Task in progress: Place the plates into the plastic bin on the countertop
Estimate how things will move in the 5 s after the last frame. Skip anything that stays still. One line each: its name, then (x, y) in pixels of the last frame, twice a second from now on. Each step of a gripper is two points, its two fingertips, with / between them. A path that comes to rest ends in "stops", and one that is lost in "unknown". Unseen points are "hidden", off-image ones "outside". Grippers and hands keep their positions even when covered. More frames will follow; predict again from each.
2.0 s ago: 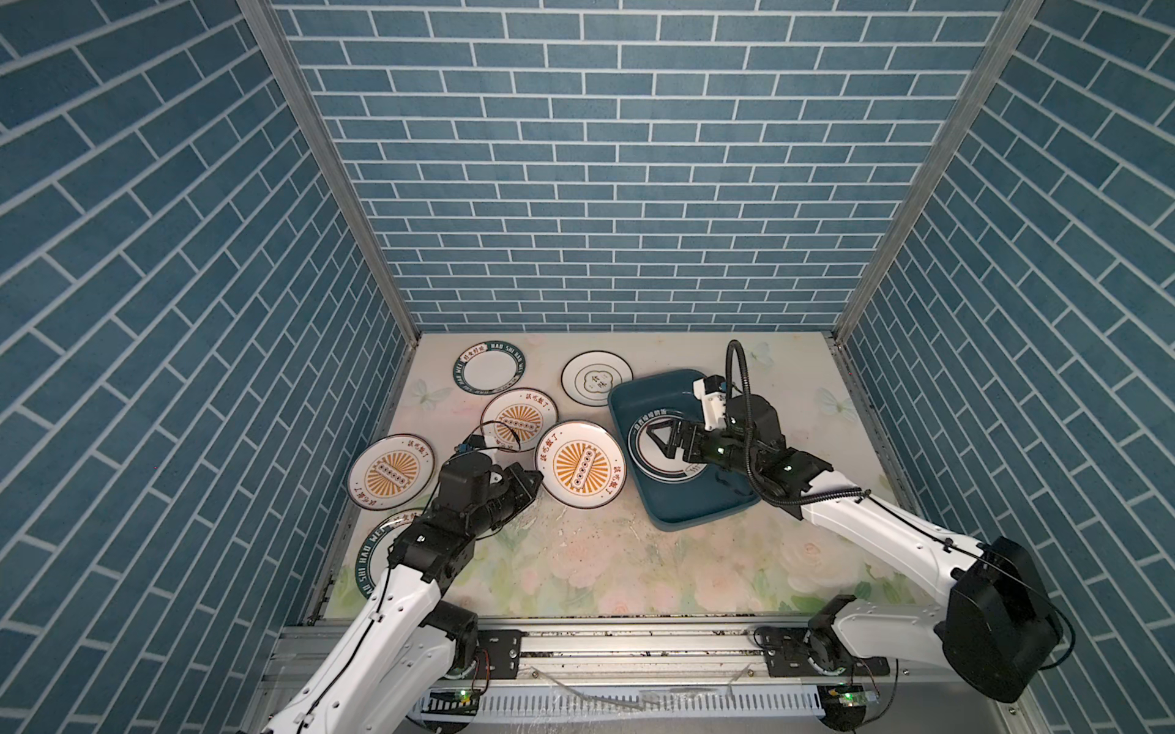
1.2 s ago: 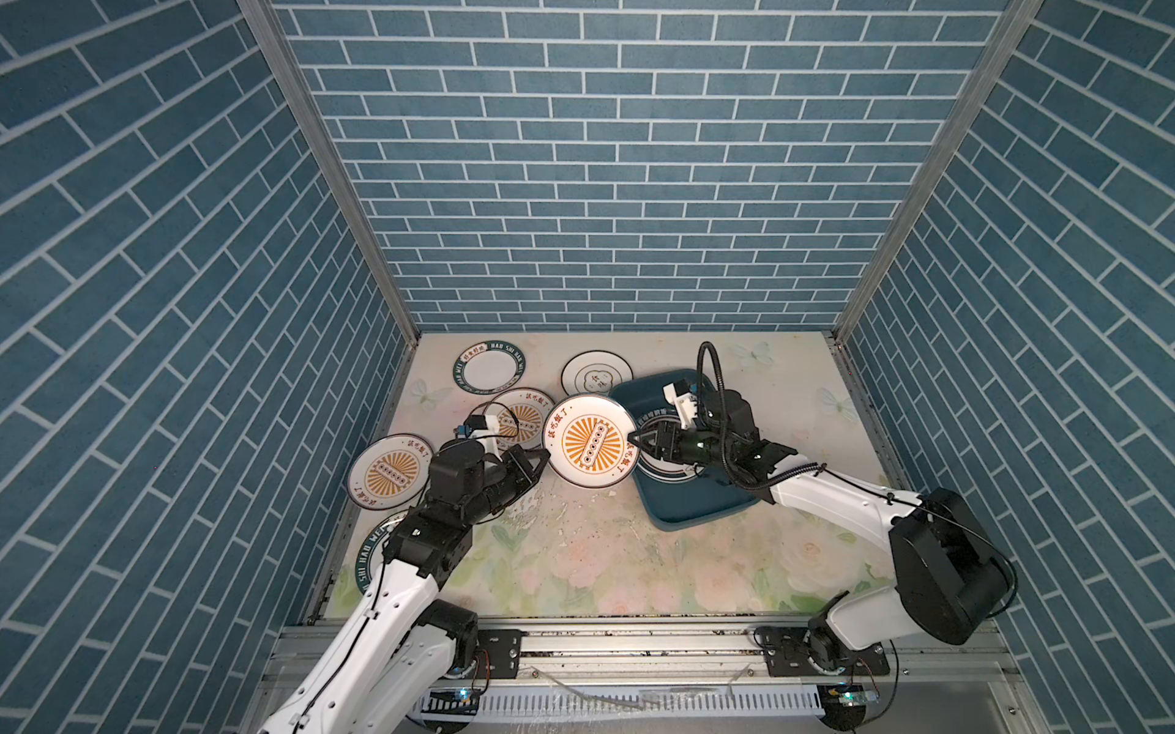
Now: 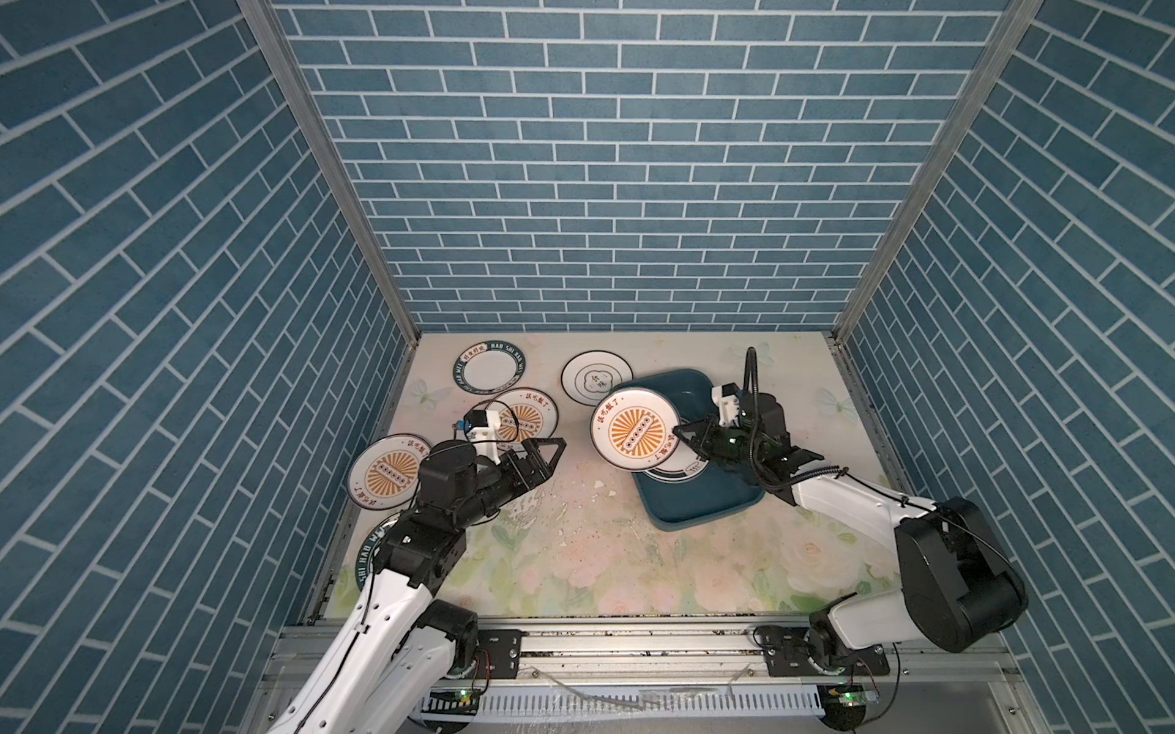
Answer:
orange sunburst plate: (635, 428) (671, 428) (671, 439) stops
robot's left gripper: (536, 460)/(564, 442) (567, 466)/(596, 455) (575, 464)/(606, 454) (576, 459)/(608, 450) (576, 459)/(608, 450) (546, 466)/(584, 452) (509, 484)/(547, 460) (432, 527)/(468, 486) (371, 578)/(391, 521) (362, 603)/(371, 546) (367, 585)/(371, 532)
robot's right gripper: (676, 428)/(676, 429) (709, 433)/(709, 433) (707, 442)/(708, 442) (704, 442)/(705, 442) (699, 441)/(711, 450) (698, 424)/(720, 440) (686, 410)/(716, 425) (682, 412)/(712, 425) (685, 412)/(715, 424) (686, 414)/(717, 427) (694, 413)/(726, 427)

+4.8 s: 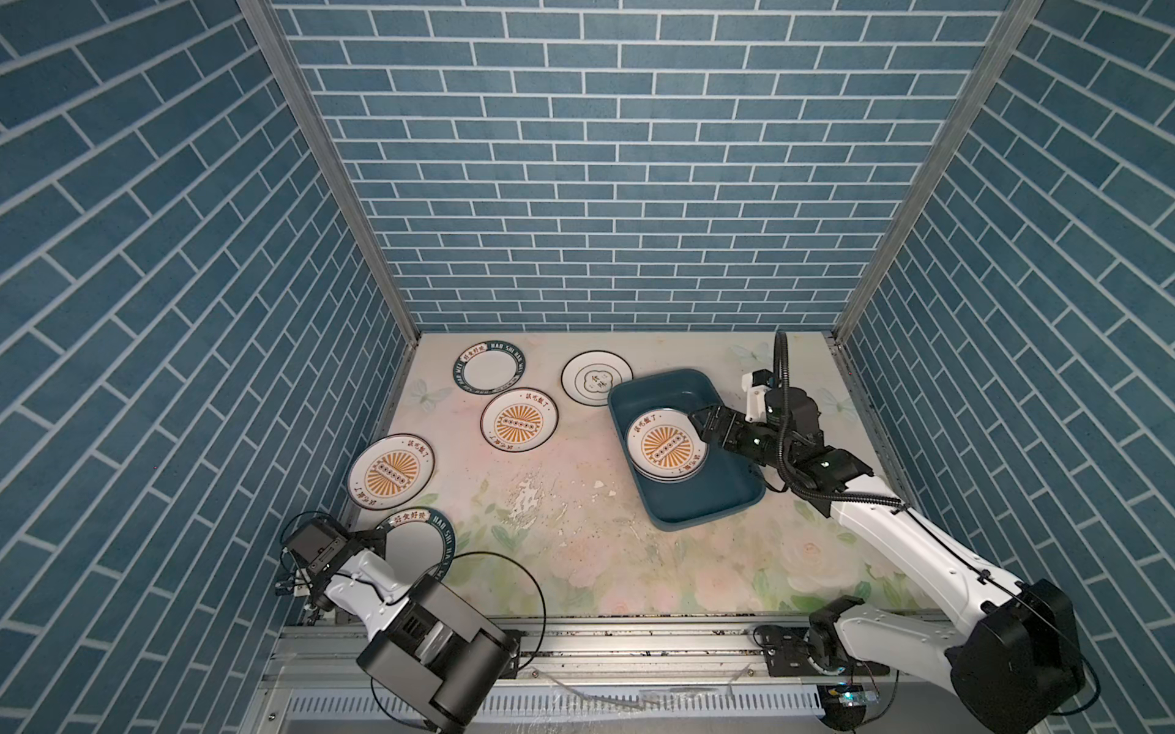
green-rimmed white plate: (409, 550) (433, 534) (479, 506) (500, 496) (521, 487) (525, 475) (536, 461) (562, 448) (591, 443) (598, 439) (617, 436)
robot's left gripper: (367, 601)/(370, 547) (382, 565)/(391, 514) (443, 529)/(465, 488) (480, 520)/(500, 487) (490, 511)/(494, 504) (492, 502)/(493, 500) (492, 474)/(493, 472) (525, 463)/(526, 461) (551, 454)/(553, 453) (555, 449)/(556, 447) (539, 452)/(563, 430)
robot's right gripper: (690, 413)/(722, 427) (695, 415)/(727, 428) (695, 417)/(727, 430) (697, 419)/(730, 432) (699, 419)/(731, 433) (698, 421)/(731, 434) (683, 415)/(710, 425) (647, 430)/(664, 437) (632, 433)/(641, 438) (637, 435)/(637, 435) (658, 439)/(659, 439)

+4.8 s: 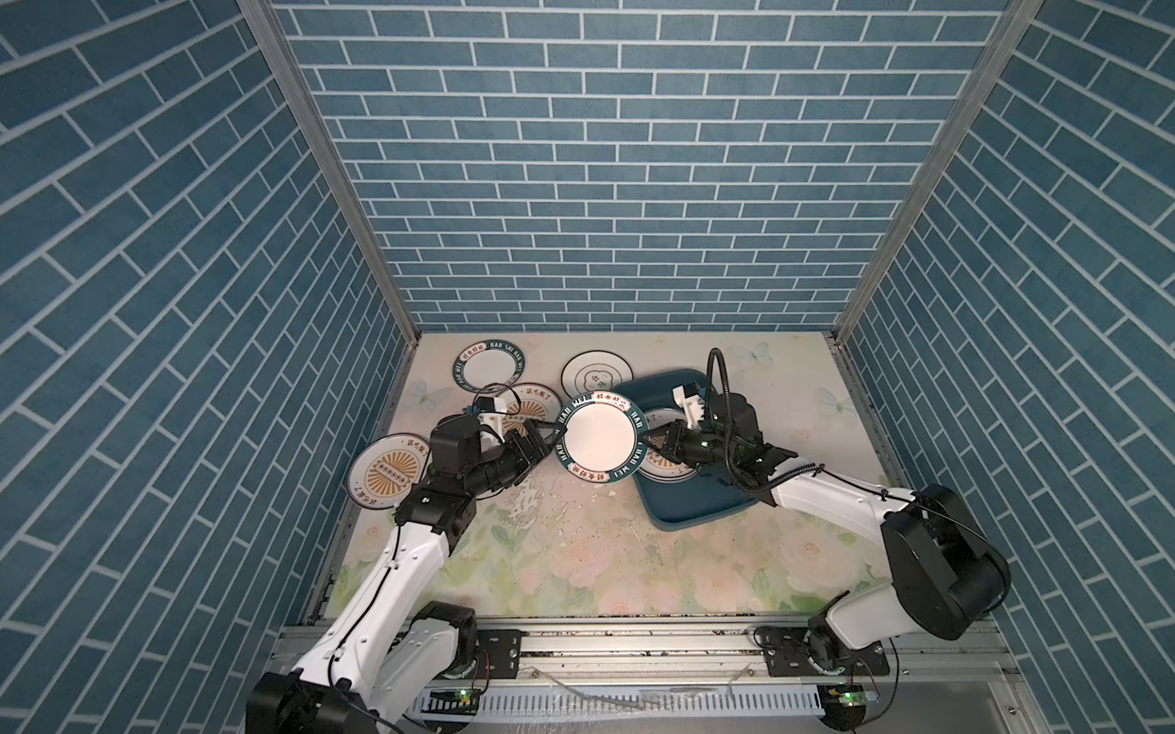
green-rimmed white plate: (600, 437) (642, 434) (669, 436) stops
robot's left gripper: (544, 450)/(565, 427) (536, 456)/(562, 434) (536, 455)/(562, 434) (536, 458)/(562, 437) (536, 460)/(563, 439) (533, 464)/(561, 442) (510, 478)/(542, 450) (495, 484)/(520, 452) (505, 444)/(521, 420) (508, 439)/(510, 435) (504, 445)/(505, 443)
robot's right gripper: (641, 435)/(641, 436) (690, 434)/(691, 434) (710, 441)/(710, 441) (707, 450)/(707, 450) (701, 444)/(705, 448) (696, 439)/(714, 453) (698, 420)/(726, 438) (699, 411)/(728, 424) (708, 412)/(738, 425) (709, 411)/(740, 425) (711, 421)/(742, 433)

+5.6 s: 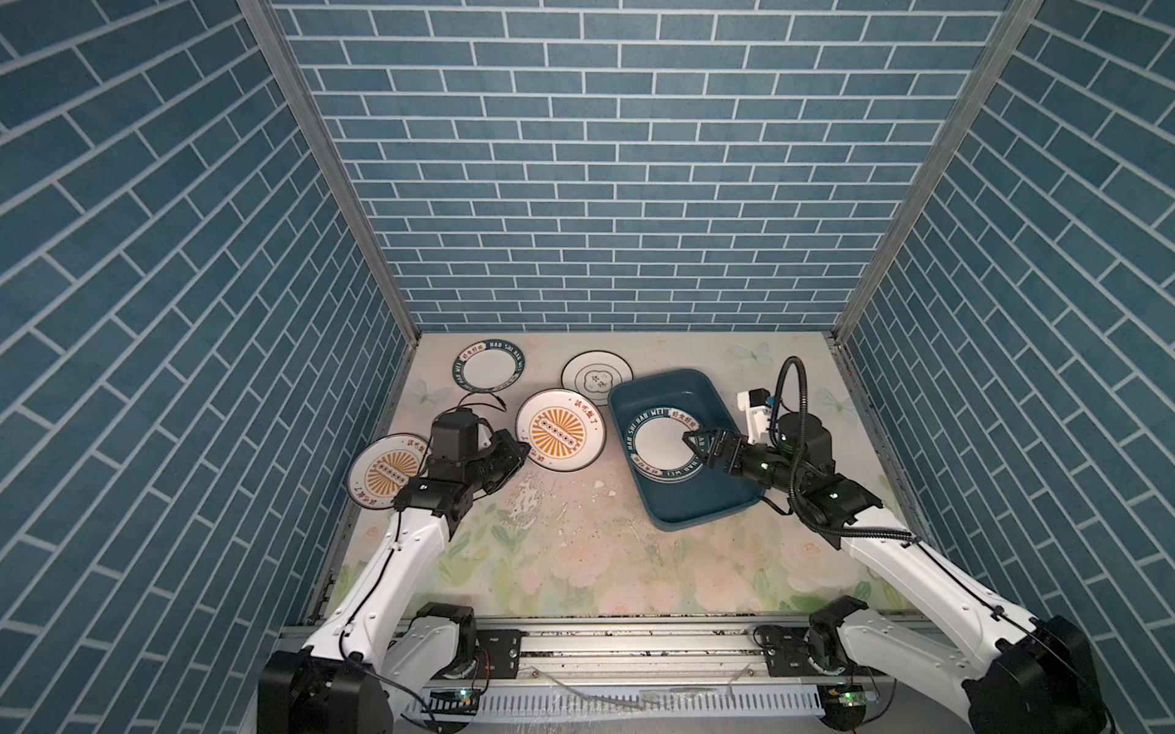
orange sunburst plate: (560, 429) (628, 429) (634, 426) (644, 426) (681, 424) (678, 438) (671, 439) stops
robot's left gripper: (528, 447)/(529, 446) (590, 440)/(591, 438) (600, 433)/(601, 432) (582, 436)/(610, 421) (554, 436)/(590, 420) (545, 437)/(583, 422) stops
robot's right gripper: (684, 435)/(709, 443) (667, 439)/(683, 445) (674, 436)/(677, 438) (680, 434)/(680, 434) (714, 436)/(715, 437) (712, 447)/(713, 448) (703, 444)/(704, 445) (696, 440)/(697, 441) (693, 443)/(700, 448) (690, 440)/(709, 455) (695, 421)/(723, 437)

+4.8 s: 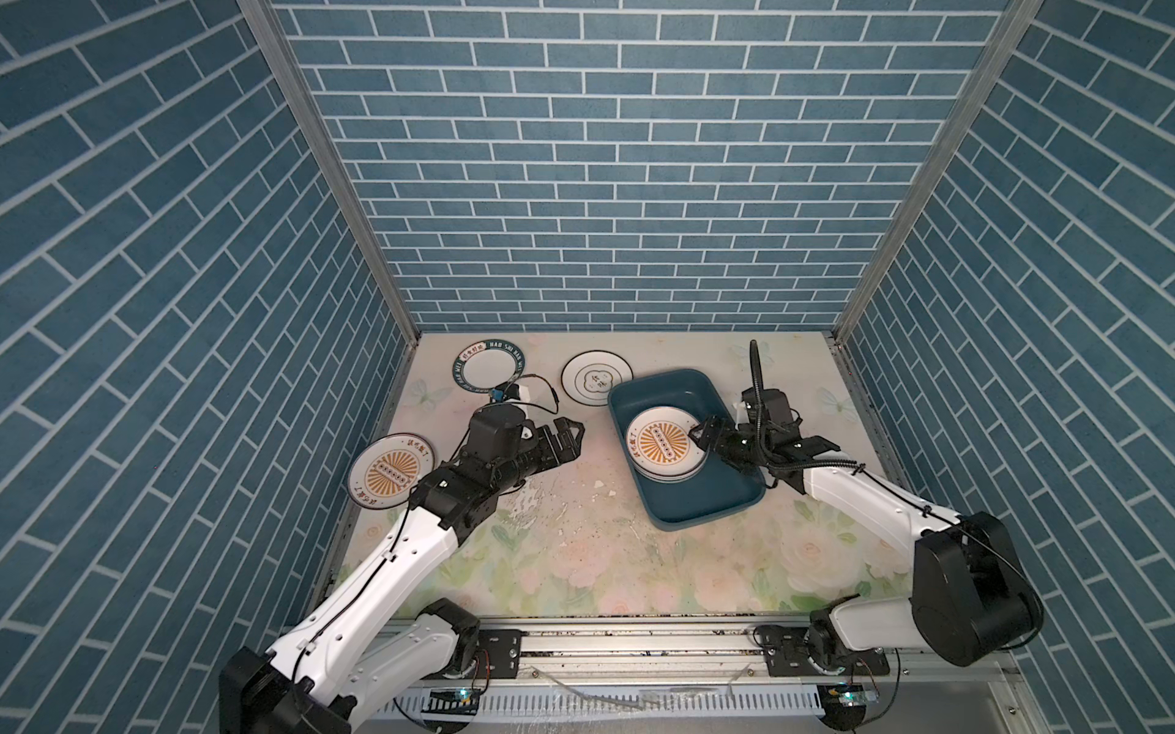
white plate with black emblem: (597, 378) (597, 378) (597, 378) (597, 378) (599, 378) (598, 378) (597, 376) (575, 374) (553, 365) (565, 373) (586, 385)
robot's left gripper: (542, 442)/(583, 428) (543, 445)/(583, 428) (542, 435)/(577, 413) (551, 422)/(577, 400) (565, 403)/(580, 388) (571, 394)/(573, 391) (568, 390)/(569, 389) (546, 394)/(547, 392) (523, 384)/(525, 382) (510, 380)/(511, 378) (516, 397)/(517, 396)
robot's right gripper: (690, 432)/(716, 449) (702, 410)/(733, 425) (707, 411)/(740, 423) (710, 415)/(744, 426) (713, 416)/(749, 429) (715, 416)/(751, 430) (718, 415)/(754, 430) (718, 417)/(754, 432) (713, 419)/(749, 434) (717, 417)/(750, 433) (723, 423)/(754, 439)

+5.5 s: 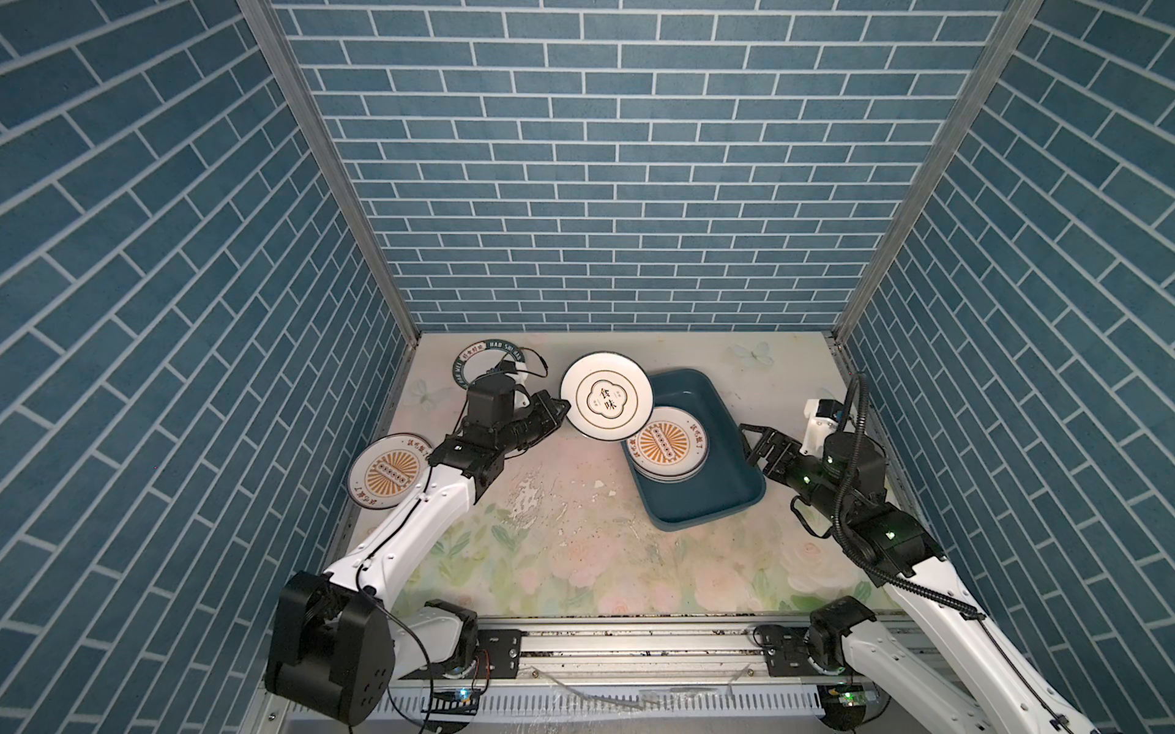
white plate with black emblem: (606, 396) (637, 407) (668, 418) (674, 421) (677, 425) (678, 430) (673, 437) stops
robot's left gripper: (568, 405)/(569, 404) (611, 413)/(613, 412) (631, 421)/(633, 420) (633, 423)/(634, 422) (598, 411)/(629, 402) (567, 424)/(605, 417) stops
robot's right gripper: (739, 427)/(771, 444) (732, 427)/(761, 445) (710, 430)/(725, 442) (714, 430)/(714, 431) (716, 433)/(717, 434) (717, 436)/(717, 437) (712, 445)/(713, 446) (708, 440)/(708, 441) (702, 434)/(703, 435) stops

